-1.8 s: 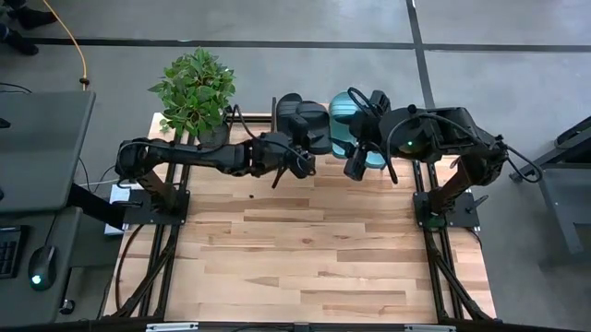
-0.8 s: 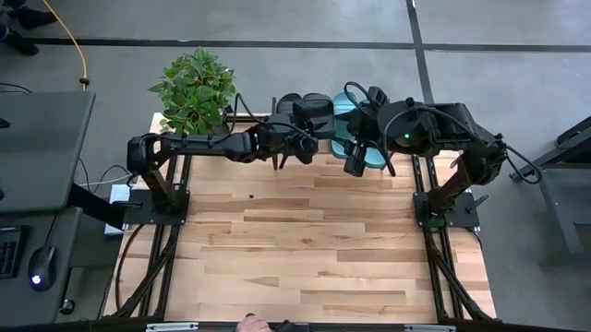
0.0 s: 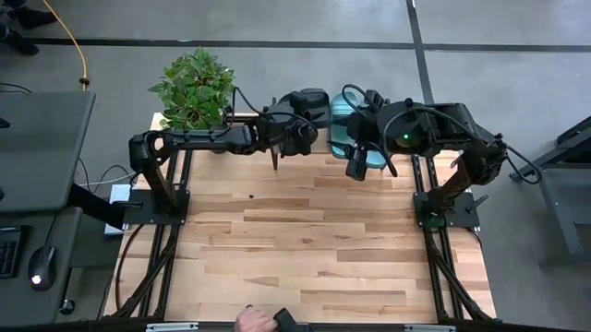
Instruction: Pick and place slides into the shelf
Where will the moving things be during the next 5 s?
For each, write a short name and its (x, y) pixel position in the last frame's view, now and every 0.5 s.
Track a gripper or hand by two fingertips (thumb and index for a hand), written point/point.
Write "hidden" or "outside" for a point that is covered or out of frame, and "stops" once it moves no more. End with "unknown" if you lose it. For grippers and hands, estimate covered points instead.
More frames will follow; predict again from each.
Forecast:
human hand: (276, 324)/(269, 317) (274, 320)/(270, 314) (275, 319)/(272, 312) (277, 319)/(274, 312) (276, 321)/(273, 315) (278, 326)/(272, 320) (278, 327)/(269, 323) outside outside (260, 316)/(264, 296) (263, 314)/(268, 294)
robot's left gripper: (324, 115)/(324, 119) (323, 112)/(323, 117) (324, 115)/(324, 120) (323, 117)/(323, 122) (321, 121)/(321, 126) (323, 128)/(322, 135) (323, 127)/(320, 142) (330, 141)/(326, 157) (329, 118)/(328, 136) (317, 85)/(320, 103) (320, 93)/(322, 110)

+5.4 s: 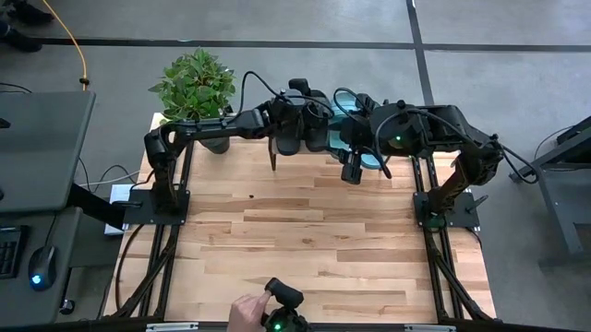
human hand: (263, 313)/(269, 291) (259, 314)/(265, 294) (262, 316)/(268, 297) (254, 318)/(255, 284) (252, 312)/(253, 277) (252, 308)/(255, 275) (254, 309)/(258, 277) (258, 314)/(261, 281) (264, 316)/(271, 290) stops
robot's left gripper: (319, 94)/(321, 111) (312, 101)/(313, 117) (321, 91)/(323, 108) (314, 79)/(317, 97) (303, 82)/(306, 99) (307, 91)/(308, 108) (308, 89)/(311, 106) (313, 87)/(316, 104) (320, 94)/(322, 112) (316, 103)/(318, 120) (315, 108)/(316, 125)

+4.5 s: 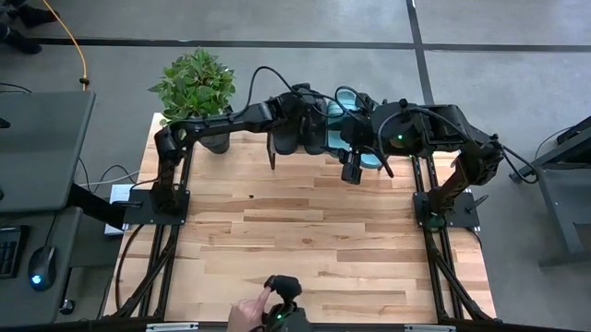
human hand: (262, 314)/(269, 288) (262, 316)/(269, 289) (260, 317)/(267, 292) (258, 325)/(262, 305) outside outside outside outside outside outside outside
robot's left gripper: (316, 103)/(318, 120) (315, 108)/(316, 125) (316, 105)/(317, 122) (314, 100)/(315, 118) (316, 102)/(318, 122) (319, 126)/(318, 149) (306, 144)/(302, 168) (271, 147)/(269, 175) (242, 144)/(240, 173) (226, 146)/(221, 175) (231, 154)/(226, 182)
robot's right gripper: (320, 148)/(324, 130) (320, 149)/(323, 131) (320, 149)/(323, 131) (320, 148)/(323, 131) (323, 150)/(325, 131) (347, 145)/(347, 126) (364, 148)/(363, 128) (376, 150)/(373, 131) (397, 150)/(392, 130) (417, 148)/(412, 128) (414, 154)/(410, 136)

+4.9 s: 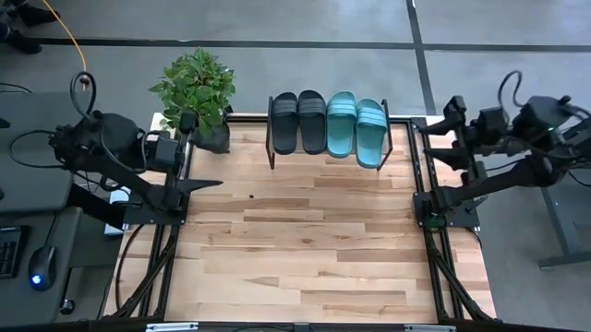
robot's left gripper: (231, 154)/(226, 182) (228, 159)/(224, 185) (233, 162)/(232, 187) (239, 164)/(240, 186) (247, 163)/(246, 184) (248, 165)/(247, 186) (248, 170)/(246, 191) (246, 174)/(243, 194) stops
robot's right gripper: (419, 150)/(414, 132) (403, 163)/(399, 145) (388, 173)/(385, 156) (394, 179)/(391, 164) (398, 183)/(394, 168) (391, 186)/(388, 171) (399, 185)/(397, 170) (397, 187)/(394, 173) (397, 198)/(392, 183) (395, 199)/(391, 184) (392, 199)/(388, 185)

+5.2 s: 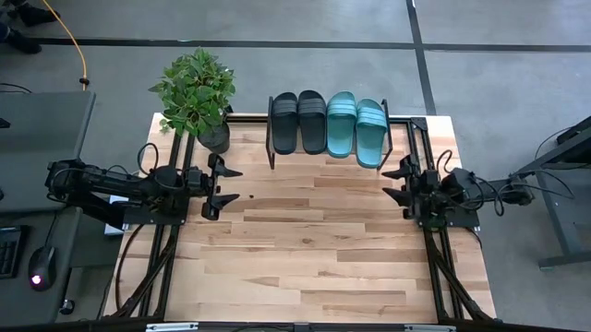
robot's right gripper: (383, 189)/(382, 175) (381, 197)/(379, 183) (378, 200)/(376, 186) (374, 204)/(372, 191) stops

